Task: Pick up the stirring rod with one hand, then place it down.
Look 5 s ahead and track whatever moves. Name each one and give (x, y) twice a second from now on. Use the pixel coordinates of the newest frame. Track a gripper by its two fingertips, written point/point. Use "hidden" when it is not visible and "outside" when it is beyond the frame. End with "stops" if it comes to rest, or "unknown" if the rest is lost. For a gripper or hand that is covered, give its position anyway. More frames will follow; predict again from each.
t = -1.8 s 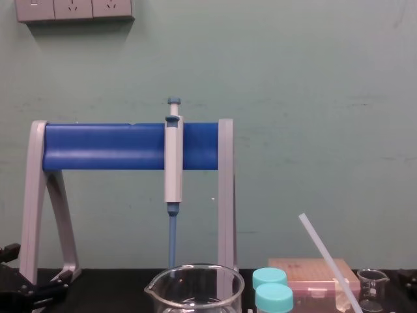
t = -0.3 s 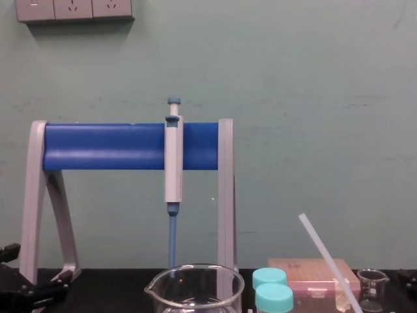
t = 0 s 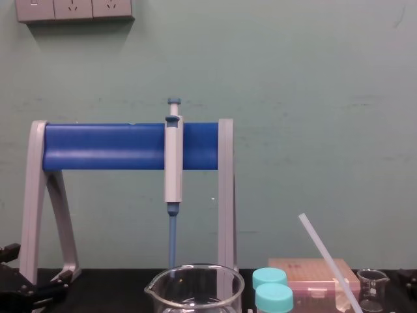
white stirring rod: (349, 297) (349, 297) (349, 297) (349, 297) (349, 297) (349, 297) (349, 297) (350, 296) (351, 295) (353, 293) (354, 284)
right black gripper: (400, 276)/(416, 248) (393, 259)/(416, 227) (361, 233)/(400, 195) (321, 227)/(364, 186) (301, 241)/(338, 206) (295, 255)/(328, 228) (295, 261)/(327, 235) (298, 258)/(324, 237) (307, 251)/(318, 242) (311, 247)/(318, 241) (314, 237)/(319, 232)

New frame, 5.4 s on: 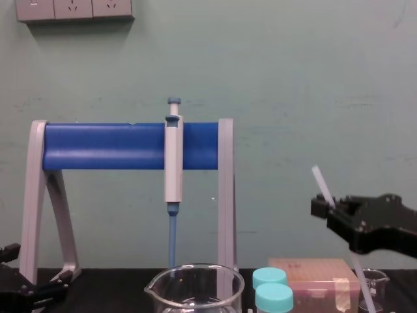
white stirring rod: (351, 257) (355, 208) (386, 199) (402, 208) stops
right black gripper: (314, 205)/(319, 201) (325, 155)/(331, 150) (360, 147)/(366, 142) (377, 158)/(384, 152) stops

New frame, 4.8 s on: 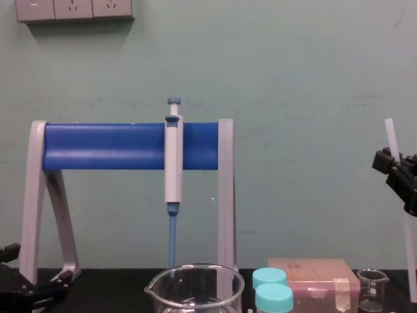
white stirring rod: (403, 211) (403, 211) (403, 211) (403, 211) (394, 206) (373, 216) (356, 235) (354, 254) (354, 276) (354, 292) (355, 294)
right black gripper: (377, 160)/(384, 155) (377, 160)/(384, 155) (377, 160)/(384, 155) (377, 160)/(384, 155) (368, 154)/(375, 149) (346, 163)/(353, 157) (328, 183)/(334, 177) (324, 202)/(330, 197) (322, 225)/(328, 219) (319, 244)/(325, 238) (319, 247)/(326, 239)

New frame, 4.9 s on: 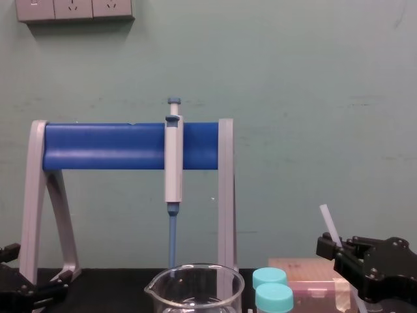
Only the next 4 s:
right black gripper: (320, 246)/(326, 240) (313, 250)/(329, 235) (306, 254)/(332, 230) (320, 233)/(355, 207) (349, 196)/(391, 173) (380, 208)/(415, 184) (400, 263)/(416, 236) (399, 269)/(416, 241) (399, 267)/(416, 240)

